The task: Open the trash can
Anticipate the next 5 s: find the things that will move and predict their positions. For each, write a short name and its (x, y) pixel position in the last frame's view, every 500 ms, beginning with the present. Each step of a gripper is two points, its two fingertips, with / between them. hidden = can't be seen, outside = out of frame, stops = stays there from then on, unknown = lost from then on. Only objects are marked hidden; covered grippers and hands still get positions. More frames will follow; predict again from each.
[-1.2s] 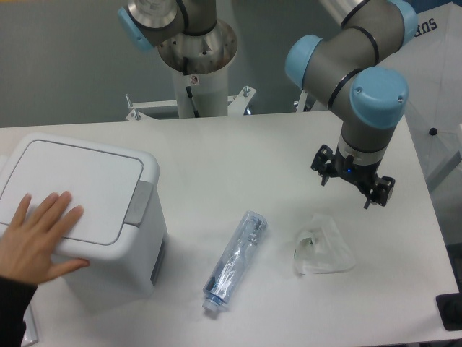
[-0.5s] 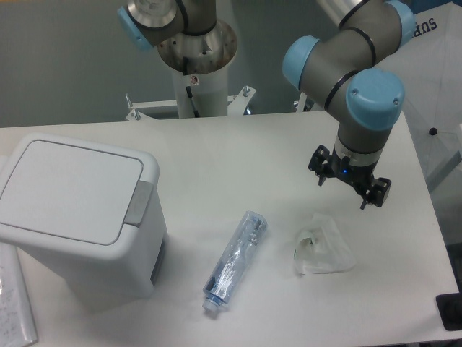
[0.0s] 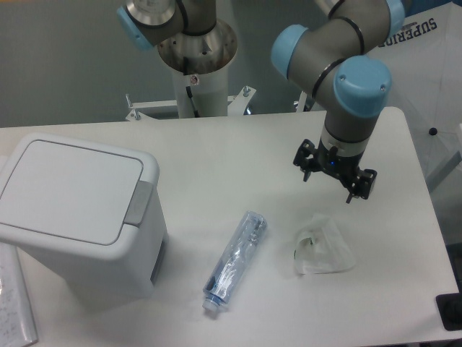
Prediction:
white lidded trash can: (82, 218) (82, 218) (82, 218) (82, 218) (82, 218) (82, 218) (82, 218) (82, 218) (81, 215) (77, 210) (77, 210)
gripper: (352, 195)/(313, 174) (319, 205)/(275, 191) (270, 216)/(223, 211) (218, 229)/(169, 216) (201, 225)/(153, 208) (197, 227)/(149, 210) (197, 227)/(150, 211) (198, 228)/(151, 212) (197, 228)/(150, 213) (199, 230)/(152, 214) (237, 229)/(190, 215)

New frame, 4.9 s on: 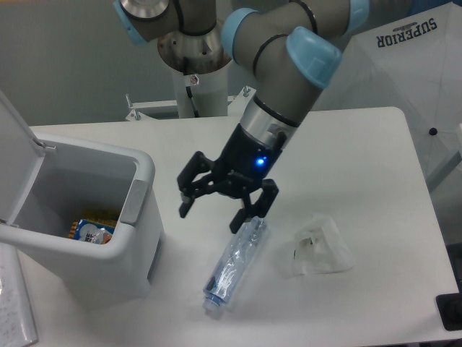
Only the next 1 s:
gripper: (232, 230)/(185, 216) (294, 213)/(246, 210) (350, 199)/(304, 190)

